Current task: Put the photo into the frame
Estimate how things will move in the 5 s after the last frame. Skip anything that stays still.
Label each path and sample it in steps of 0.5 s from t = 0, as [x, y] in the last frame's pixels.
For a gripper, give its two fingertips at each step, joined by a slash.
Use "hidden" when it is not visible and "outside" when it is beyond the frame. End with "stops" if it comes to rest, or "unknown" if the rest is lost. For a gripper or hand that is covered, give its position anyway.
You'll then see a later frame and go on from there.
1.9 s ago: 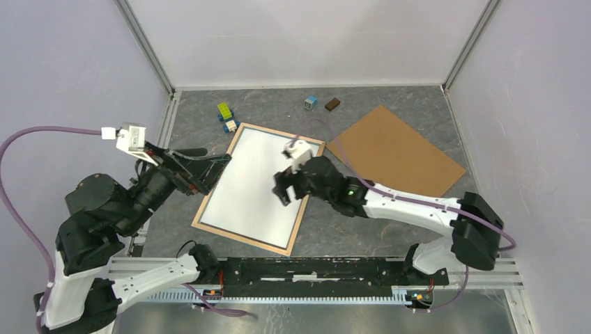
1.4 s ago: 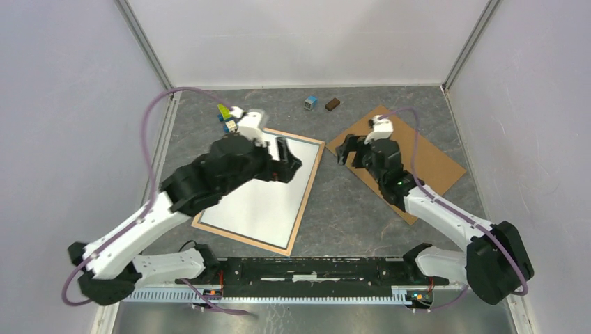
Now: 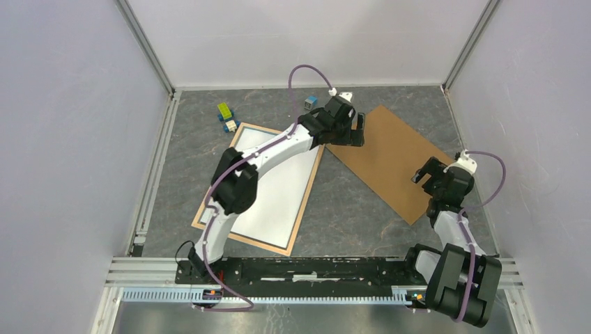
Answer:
brown backing board: [396, 161] [396, 161] [396, 161] [396, 160] [395, 159] [384, 159] [384, 157] [386, 152] [385, 153] [380, 155] [366, 154]
robot's left gripper: [339, 140]/[362, 142] [327, 135]/[348, 133] [335, 137]/[356, 135] [340, 141]/[359, 136] [338, 141]/[357, 135] [323, 143]/[341, 135] [324, 143]/[332, 135] [332, 135]/[334, 131] [343, 143]/[345, 137] [338, 152]/[340, 150] [329, 152]/[329, 152]
robot's right gripper: [418, 171]/[440, 183] [423, 178]/[444, 193] [427, 181]/[447, 197] [426, 179]/[445, 195] [427, 178]/[446, 194] [415, 174]/[433, 187] [414, 173]/[433, 186] [410, 168]/[428, 180] [407, 166]/[425, 177] [404, 166]/[422, 176] [393, 168]/[413, 175]

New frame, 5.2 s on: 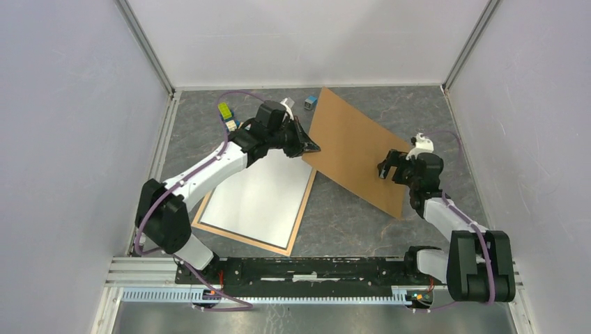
wooden picture frame: [261, 185] [261, 185] [261, 185] [261, 185] [261, 185] [261, 185] [261, 185] [261, 185] [261, 185] [271, 184] [283, 184]
brown backing board: [357, 152] [339, 157] [333, 162] [332, 162] [337, 165] [359, 154] [376, 123] [387, 100] [404, 94] [407, 95] [402, 98]
white photo sheet: [261, 185] [261, 185] [261, 185] [261, 185] [261, 185] [261, 185] [261, 185] [261, 185] [261, 185] [271, 184] [283, 184]
robot's left gripper: [319, 150]/[319, 150] [302, 159]/[302, 159] [296, 163]/[296, 163] [297, 163]/[297, 163] [302, 161]/[302, 161] [277, 152]/[296, 147] [255, 173]/[277, 167] [291, 190]/[309, 187] [301, 193]/[318, 193] [305, 194]/[322, 194] [332, 185]/[349, 184]
robot's right gripper: [378, 165]/[401, 168] [332, 176]/[353, 160] [322, 215]/[341, 193] [338, 202]/[359, 188] [347, 194]/[354, 190] [368, 179]/[368, 179] [383, 159]/[383, 159] [384, 127]/[384, 127] [404, 129]/[404, 129] stops

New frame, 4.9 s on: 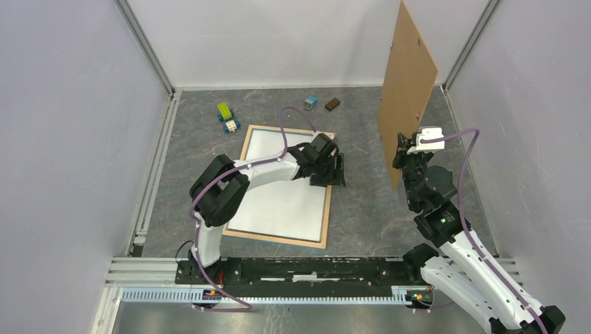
brown backing board: [405, 97] [378, 105] [351, 112] [327, 130] [306, 156] [291, 173] [289, 174] stops
robot's left gripper: [329, 186]/[345, 186] [326, 179]/[349, 181] [252, 155]/[280, 161] [238, 146]/[267, 152] [236, 148]/[265, 154] [238, 148]/[267, 155] [237, 148]/[266, 154] [237, 148]/[267, 154] [241, 149]/[270, 155] stops
robot's right gripper: [401, 132]/[401, 132] [401, 133]/[401, 133] [367, 124]/[367, 124] [325, 157]/[325, 157] [313, 168]/[313, 168] [310, 174]/[310, 174] [308, 174]/[308, 174] [307, 176]/[307, 176] stops

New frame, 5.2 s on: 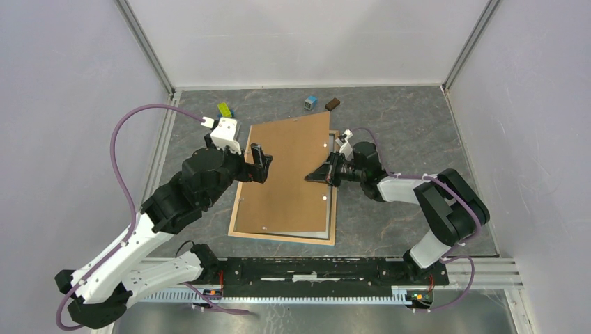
robot's left gripper: [242, 149]/[271, 156] [242, 149]/[271, 155] [242, 149]/[271, 155] [242, 149]/[271, 155] [243, 149]/[272, 155] [245, 149]/[273, 154] [228, 153]/[255, 150] [217, 190]/[234, 174] [227, 192]/[242, 176] [235, 189]/[248, 172] [239, 189]/[252, 173]
robot's right gripper: [306, 179]/[306, 179] [310, 183]/[310, 183] [307, 184]/[307, 184] [305, 181]/[312, 184] [309, 187]/[321, 186] [308, 192]/[324, 190] [319, 191]/[335, 187] [315, 163]/[332, 161] [314, 170]/[330, 169] [306, 174]/[321, 174] [311, 173]/[330, 170]

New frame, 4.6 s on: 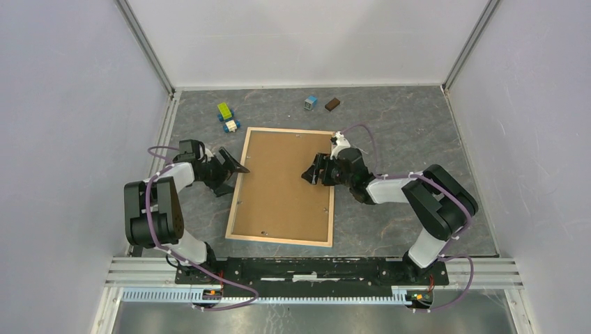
wooden picture frame: [284, 185] [291, 185] [304, 186] [304, 186] [304, 186] [304, 186] [304, 186] [305, 185] [315, 178] stops
brown backing board: [284, 185] [291, 185] [304, 186] [304, 186] [304, 186] [304, 186] [304, 186] [305, 185] [315, 178] stops
robot's left gripper: [236, 189]/[249, 172] [242, 190]/[257, 175] [255, 196]/[273, 185] [255, 193]/[273, 181] [254, 192]/[272, 180] [252, 192]/[270, 180] [238, 195]/[260, 186] [252, 204]/[274, 197] [268, 184]/[288, 177] [256, 186]/[278, 186] [254, 199]/[272, 203]
robot's right gripper: [303, 175]/[317, 175] [318, 170]/[339, 166] [334, 150]/[357, 148] [319, 143]/[337, 140] [317, 144]/[335, 141] [316, 149]/[333, 146] [318, 152]/[335, 149] [337, 156]/[358, 153] [349, 170]/[365, 169] [365, 165]/[366, 165] [365, 163]/[365, 163]

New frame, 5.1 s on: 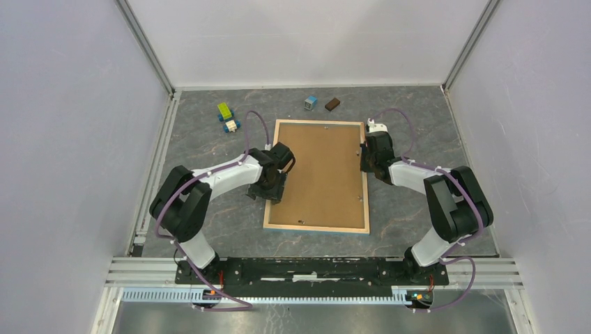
robot's left gripper: [256, 198]/[273, 202] [260, 194]/[272, 196] [261, 192]/[272, 193] [260, 192]/[272, 193] [261, 191]/[279, 189] [265, 190]/[276, 188] [261, 193]/[271, 191] [255, 195]/[275, 191] [257, 199]/[271, 197] stops

